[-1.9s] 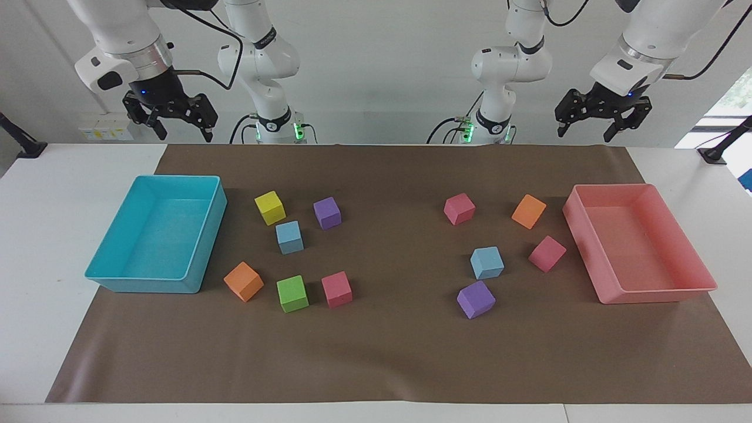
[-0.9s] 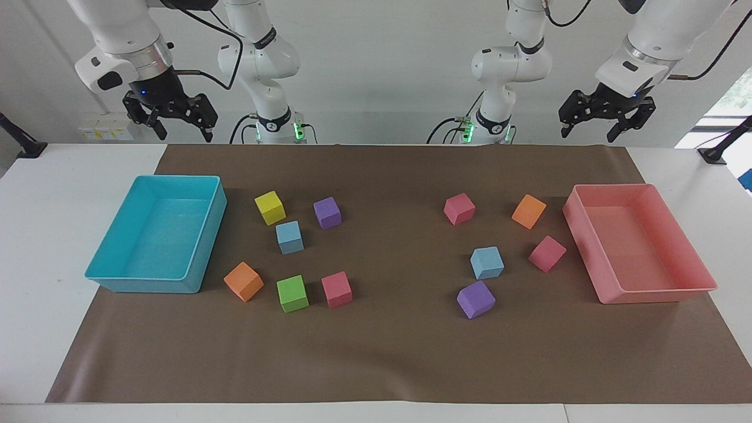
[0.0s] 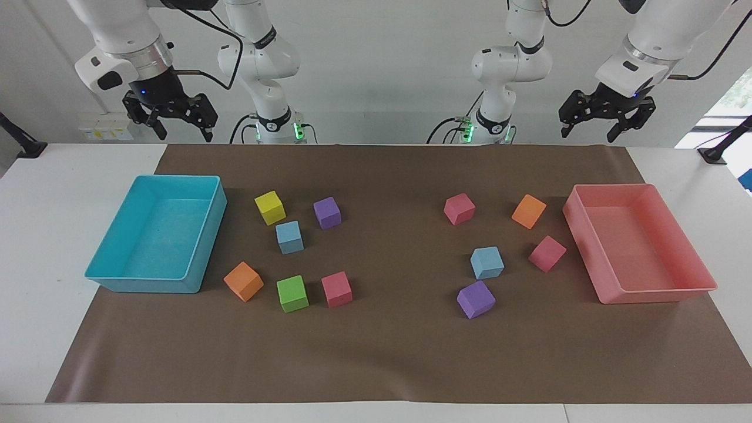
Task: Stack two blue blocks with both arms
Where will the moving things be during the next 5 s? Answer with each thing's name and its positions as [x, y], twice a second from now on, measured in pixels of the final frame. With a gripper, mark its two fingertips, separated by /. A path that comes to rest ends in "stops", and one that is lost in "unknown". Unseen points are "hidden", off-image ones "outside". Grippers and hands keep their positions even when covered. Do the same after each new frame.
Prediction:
robot's right gripper: [165, 136]/[208, 139] [172, 137]/[215, 138] [170, 137]/[213, 138] [169, 137]/[211, 139] [169, 137]/[211, 139] [169, 137]/[211, 139] [169, 137]/[211, 139] [169, 137]/[211, 139] [170, 139]/[212, 141] [203, 178]/[243, 177] [250, 228]/[286, 223]

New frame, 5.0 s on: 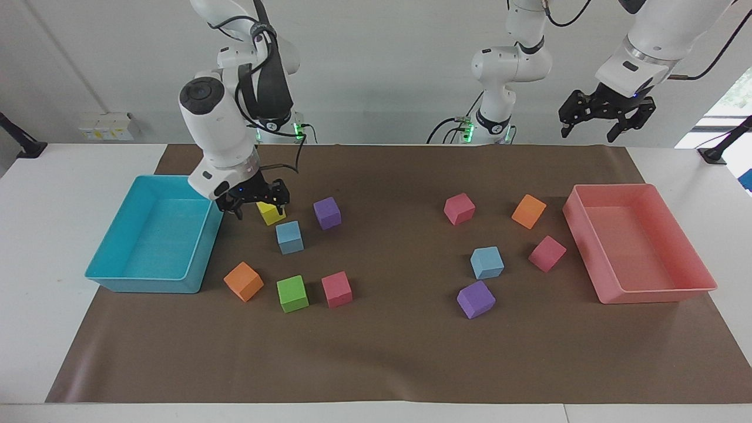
blue block: [289, 237] [289, 237] [289, 237] [289, 238] [288, 238] [283, 234] [287, 230] [327, 228] [374, 228] [392, 231] [391, 234]
robot's right gripper: [251, 230]/[287, 224] [261, 246]/[293, 235] [274, 252]/[304, 241] [276, 251]/[305, 239] [280, 250]/[299, 244] [277, 249]/[296, 242] [277, 240]/[298, 234] [328, 236]/[349, 232] [379, 239]/[398, 238] stops

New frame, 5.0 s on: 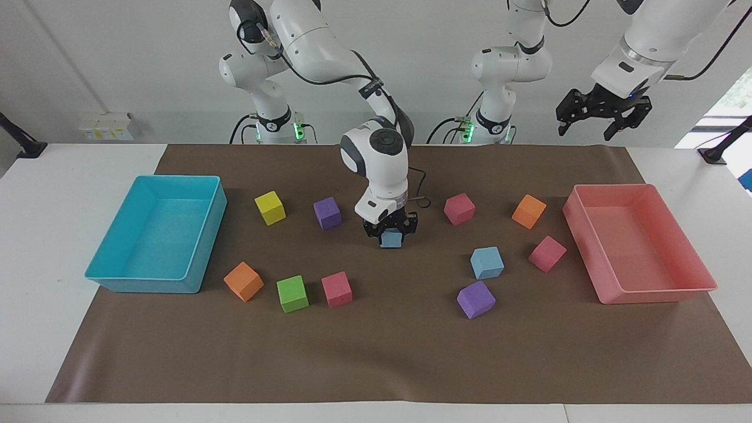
robot's left gripper: [563, 131]/[606, 135] [570, 131]/[612, 134] [575, 138]/[618, 140] [574, 161]/[618, 163] [560, 193]/[600, 195] [522, 226]/[560, 227] [495, 256]/[530, 255] [481, 266]/[515, 265] [469, 264]/[502, 264] [472, 263]/[497, 263] [474, 262]/[494, 262]
robot's right gripper: [381, 243]/[400, 242] [387, 247]/[406, 245] [387, 247]/[408, 244] [385, 243]/[417, 239] [375, 235]/[409, 232] [358, 222]/[392, 215] [361, 228]/[377, 223] [356, 223]/[356, 223] [365, 234]/[366, 234] [372, 234]/[372, 234] [374, 237]/[375, 237]

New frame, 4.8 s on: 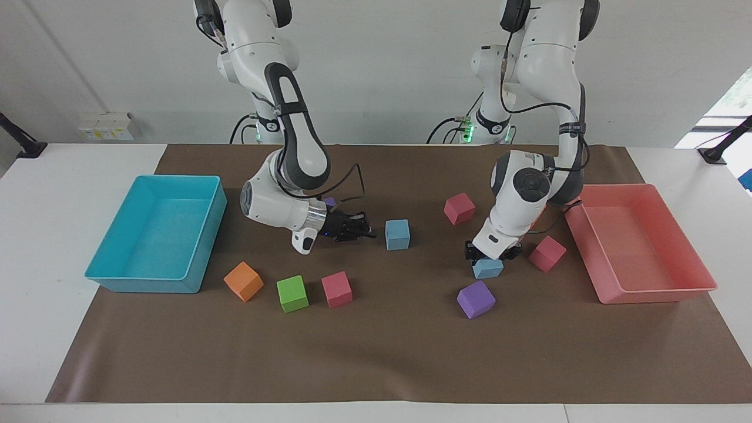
blue block: [486, 262] [486, 262] [451, 233] [437, 222] [421, 222] [404, 222] stops
robot's left gripper: [474, 263]/[494, 263] [475, 245]/[495, 244] [427, 223]/[448, 223] [410, 223]/[431, 224] [394, 221]/[414, 223] [393, 221]/[413, 222] [392, 222]/[412, 223] stops

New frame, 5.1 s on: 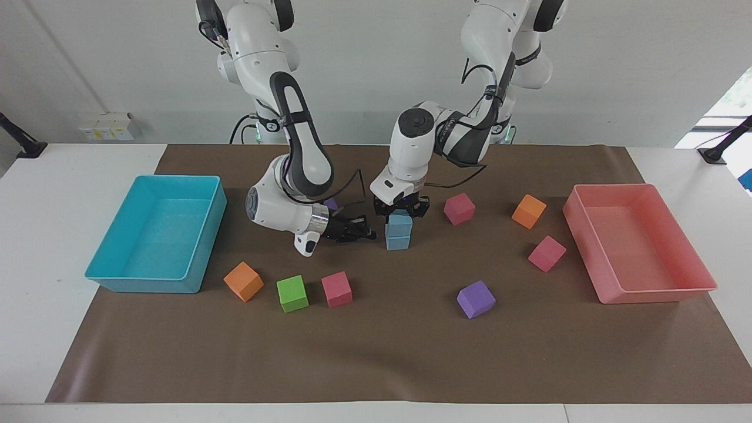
robot's left gripper: [387, 222]/[407, 222] [387, 222]/[407, 223] [387, 222]/[407, 223] [386, 222]/[410, 223] [384, 221]/[412, 222] [390, 224]/[422, 221] [396, 220]/[428, 216] [396, 219]/[428, 216] [432, 209]/[466, 209] [493, 196]/[531, 199] [525, 174]/[565, 179]
robot's right gripper: [374, 237]/[374, 237] [374, 237]/[374, 237] [374, 237]/[374, 237] [374, 237]/[374, 237] [374, 237]/[374, 237] [372, 238]/[372, 238] [356, 238]/[356, 238] [334, 237]/[334, 237] [307, 231]/[310, 230] [256, 222]/[287, 214] [205, 206]/[245, 201]

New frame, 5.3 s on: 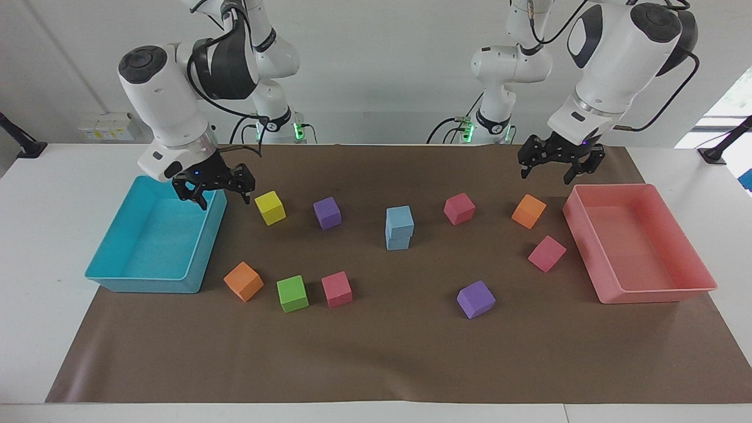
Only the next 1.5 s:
robot's left gripper: [529, 164]/[569, 170] [536, 165]/[576, 171] [550, 173]/[591, 177] [555, 174]/[596, 178]
robot's right gripper: [194, 186]/[234, 184] [167, 154]/[210, 154] [152, 140]/[194, 142] [158, 138]/[201, 141]

